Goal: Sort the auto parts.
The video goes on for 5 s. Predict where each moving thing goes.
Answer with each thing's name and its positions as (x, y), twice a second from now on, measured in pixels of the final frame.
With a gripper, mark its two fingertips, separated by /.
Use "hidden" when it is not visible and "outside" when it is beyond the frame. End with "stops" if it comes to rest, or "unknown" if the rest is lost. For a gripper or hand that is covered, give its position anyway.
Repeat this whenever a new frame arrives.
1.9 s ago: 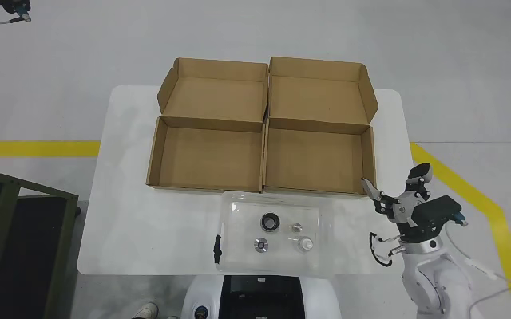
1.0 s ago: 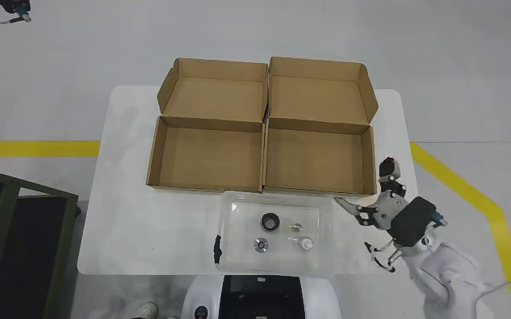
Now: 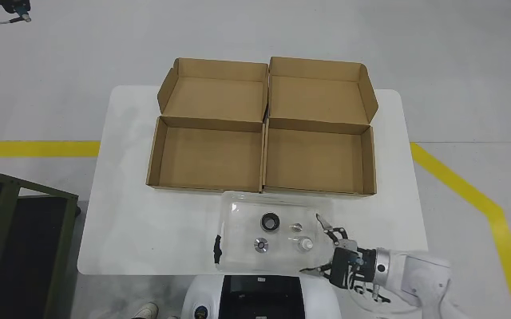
robot's right gripper: (301, 273)/(314, 216) (303, 258)/(309, 229) (301, 257)/(305, 229) (300, 249)/(302, 234) (302, 243)/(304, 228) (298, 246)/(300, 232) (303, 260)/(308, 228) (304, 259)/(307, 229) (304, 259)/(307, 229) (306, 268)/(310, 222) (308, 277)/(313, 219)

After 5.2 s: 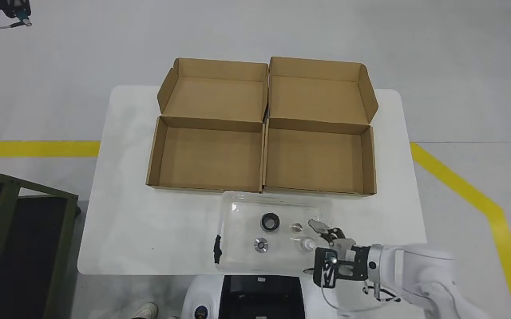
white plastic bottle: (305, 243) (305, 244) (306, 246) (303, 249) (300, 235) (299, 204) (294, 182) (292, 164) (287, 158) stops
robot's right gripper: (306, 273)/(311, 220) (305, 262)/(308, 225) (302, 251)/(303, 235) (302, 258)/(303, 240) (297, 241)/(300, 220) (299, 208)/(304, 188) (287, 188)/(294, 171) (288, 164)/(298, 153) (278, 159)/(287, 148) (276, 160)/(284, 149) (273, 172)/(302, 134)

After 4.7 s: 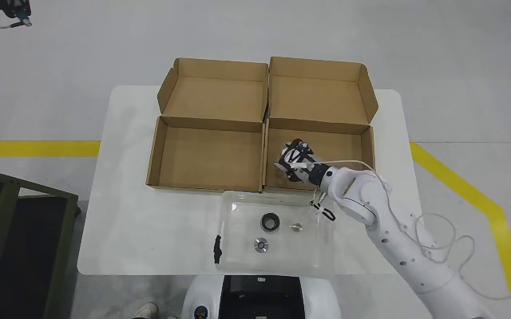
small translucent part with metal top: (296, 227) (296, 227) (296, 227) (296, 227) (296, 227) (295, 228) (289, 234) (282, 239) (282, 221) (298, 189) (309, 169)
robot's right gripper: (274, 164)/(288, 146) (275, 183)/(305, 139) (292, 242)/(309, 186) (298, 263)/(306, 208) (294, 247)/(299, 211) (293, 239)/(296, 213) (293, 230)/(293, 225) (279, 240)/(280, 234) (277, 222)/(278, 215) (289, 189)/(291, 184) (305, 166)/(308, 162)

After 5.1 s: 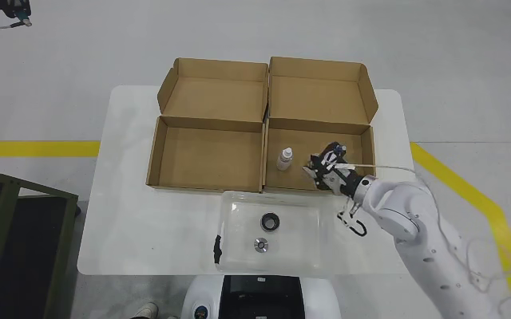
black cylindrical sleeve: (270, 222) (270, 222) (270, 222) (270, 222) (270, 222) (270, 222) (270, 222) (270, 222) (269, 222) (263, 224) (255, 224)
robot's right gripper: (305, 165)/(308, 162) (301, 164)/(303, 161) (293, 170)/(308, 151) (287, 190)/(312, 150) (275, 246)/(285, 189) (275, 252)/(276, 219) (274, 240)/(276, 212) (268, 242)/(271, 204) (262, 234)/(265, 204) (258, 235)/(259, 213) (252, 235)/(254, 210)

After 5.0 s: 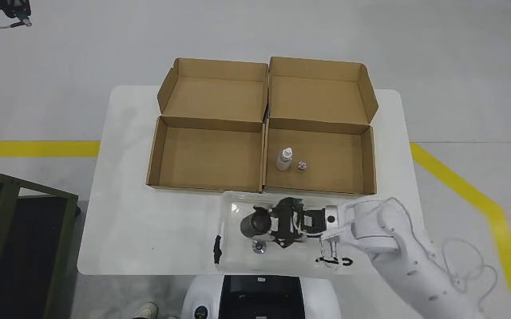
black cylindrical sleeve: (255, 224) (281, 190) (288, 177) (267, 176) (244, 176) (244, 174) stops
robot's right gripper: (252, 235)/(254, 210) (278, 199)/(283, 175) (287, 182)/(294, 160) (257, 185)/(267, 163) (232, 180)/(243, 159) (236, 171)/(246, 153) (233, 175)/(243, 158) (233, 176)/(244, 158) (221, 190)/(245, 145) (224, 217)/(243, 160) (249, 257)/(254, 196)

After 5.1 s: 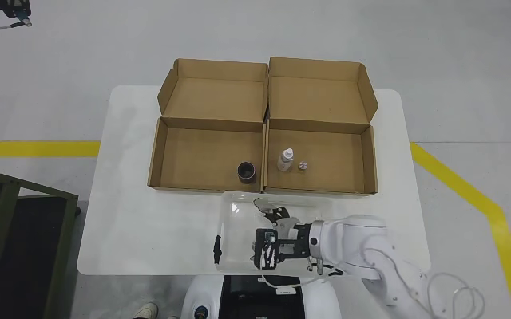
silver metal bushing: (259, 246) (258, 245) (257, 245) (256, 244) (252, 228) (252, 201) (263, 185) (263, 185) (248, 180) (234, 174) (223, 170)
robot's right gripper: (253, 260)/(257, 201) (260, 267)/(259, 217) (258, 260)/(257, 225) (253, 249)/(252, 234) (243, 237)/(245, 220) (244, 207)/(250, 189) (255, 190)/(261, 174) (255, 190)/(261, 174) (238, 179)/(245, 166) (216, 169)/(222, 157) (213, 170)/(219, 158)

